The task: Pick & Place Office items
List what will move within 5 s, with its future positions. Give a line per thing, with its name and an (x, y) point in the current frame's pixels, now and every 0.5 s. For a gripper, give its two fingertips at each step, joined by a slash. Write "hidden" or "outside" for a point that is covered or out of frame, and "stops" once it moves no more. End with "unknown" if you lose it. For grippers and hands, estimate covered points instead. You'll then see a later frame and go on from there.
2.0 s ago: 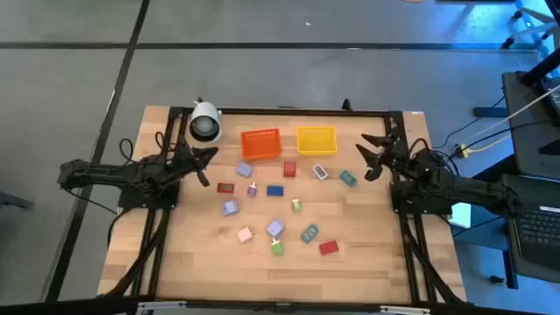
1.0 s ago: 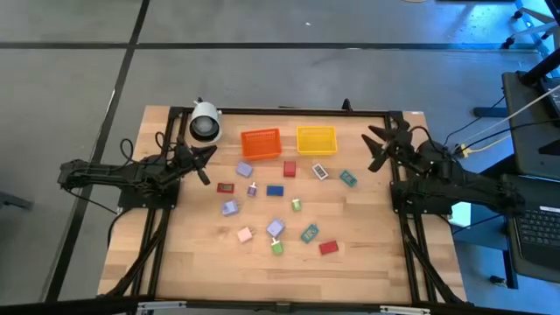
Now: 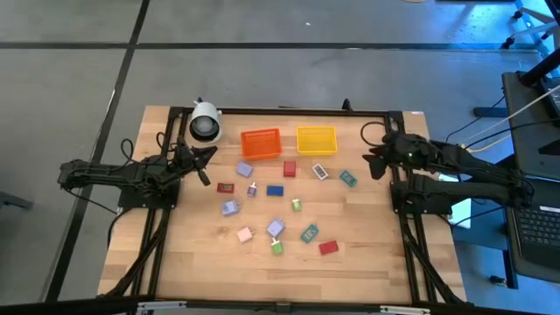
teal eraser: (348, 179) (348, 179) (348, 179) (348, 179) (348, 179) (348, 179) (348, 179) (348, 179) (348, 179) (344, 173) (338, 167)
robot's right gripper: (363, 157)/(369, 152) (360, 167)/(367, 161) (354, 174)/(364, 166) (348, 182)/(358, 174) (346, 185)/(355, 176) (346, 183)/(356, 175) (343, 183)/(353, 176) (345, 186)/(355, 178) (348, 184)/(354, 179) (339, 178)/(345, 173) (335, 173)/(341, 168)

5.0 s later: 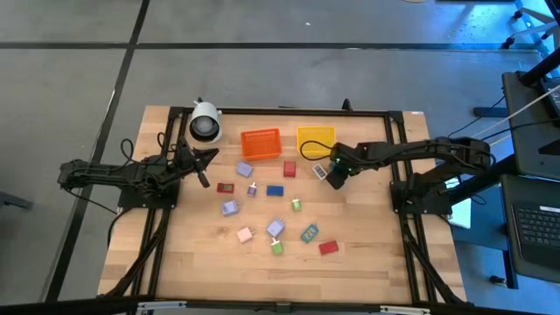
teal eraser: (338, 167) (340, 152) (344, 135) (341, 119) (333, 118) (324, 121) (319, 126) (318, 129) (317, 132) (318, 136) (318, 137)
robot's left gripper: (219, 150)/(219, 150) (219, 150)/(219, 150) (219, 150)/(219, 150) (219, 150)/(219, 150) (219, 150)/(219, 150) (219, 150)/(219, 150) (219, 149)/(219, 149) (221, 143)/(222, 144) (232, 143)/(233, 145) stops
robot's right gripper: (335, 173)/(341, 168) (338, 158)/(344, 153) (340, 142)/(346, 137) (336, 126)/(343, 121) (332, 124)/(338, 119) (321, 128)/(326, 124) (316, 135)/(322, 130) (316, 136)/(321, 132) (317, 140)/(322, 136) (315, 144)/(320, 140) (319, 143)/(325, 139)

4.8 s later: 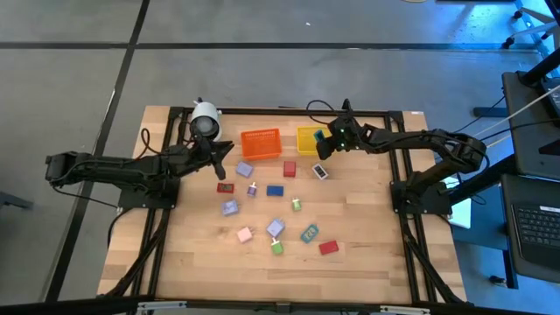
robot's left gripper: (233, 142)/(234, 144) (233, 142)/(234, 144) (233, 143)/(234, 144) (234, 144)/(235, 145) (234, 144)/(235, 145) (234, 144)/(235, 146) (234, 144)/(235, 146) (234, 144)/(235, 146) (238, 149)/(239, 152) (243, 152)/(245, 156) (233, 168)/(235, 172)
robot's right gripper: (318, 144)/(324, 140) (318, 141)/(324, 138) (317, 145)/(323, 141) (317, 147)/(325, 142) (313, 144)/(322, 137) (314, 125)/(323, 117) (319, 121)/(329, 112) (331, 123)/(341, 115) (330, 138)/(339, 130) (330, 139)/(339, 131) (329, 143)/(337, 134)

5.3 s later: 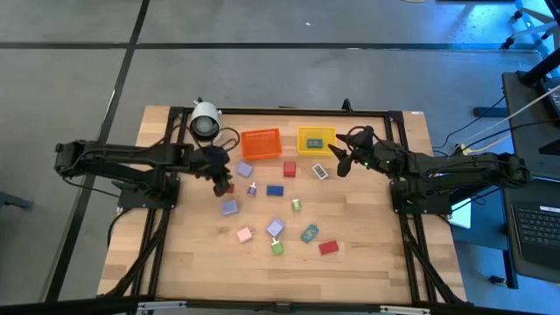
robot's left gripper: (230, 175)/(232, 179) (230, 200)/(231, 205) (218, 208)/(219, 213) (221, 204)/(222, 211) (225, 204)/(228, 215) (223, 204)/(226, 216) (225, 200)/(227, 212) (231, 201)/(232, 211) (231, 204)/(232, 209) (233, 203)/(234, 209) (250, 190)/(251, 196)
robot's right gripper: (328, 145)/(336, 136) (328, 146)/(336, 137) (327, 148)/(335, 138) (327, 149)/(334, 139) (326, 150)/(333, 140) (326, 152)/(332, 141) (326, 153)/(332, 143) stops

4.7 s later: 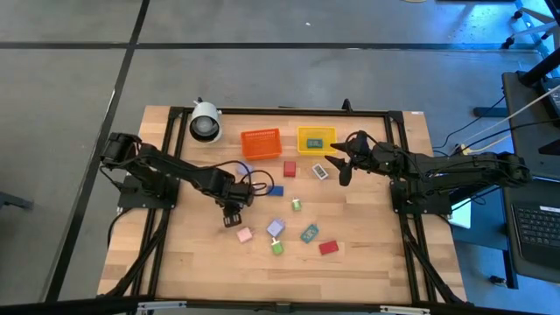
purple binder clip: hidden hidden hidden hidden hidden (254, 144) (253, 145) (254, 147) (260, 149) stops
robot's left gripper: (236, 203)/(237, 208) (254, 175)/(255, 181) (253, 152)/(255, 157) (252, 143)/(254, 148) (251, 140)/(253, 145) (250, 146)/(252, 150) (250, 145)/(251, 150) (248, 147)/(250, 151) (249, 147)/(252, 154) (249, 140)/(252, 149) (279, 117)/(283, 128)

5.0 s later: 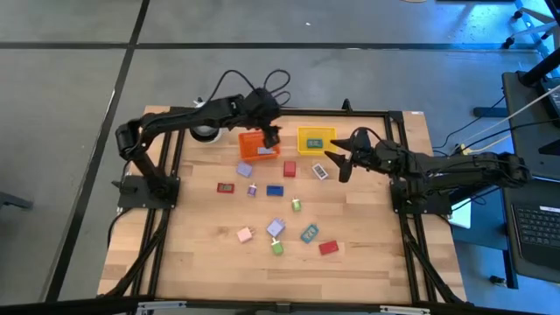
robot's left gripper: (279, 117)/(283, 128) (269, 123)/(273, 133) (252, 134)/(256, 143) (256, 140)/(259, 149) stops
robot's right gripper: (325, 151)/(330, 141) (328, 146)/(335, 136) (334, 158)/(341, 149) (330, 167)/(336, 158) (324, 177)/(330, 168) (313, 196)/(318, 187) (301, 209)/(306, 200) (302, 210)/(310, 203) (300, 202)/(311, 199) (295, 201)/(306, 195) (294, 207)/(306, 202)

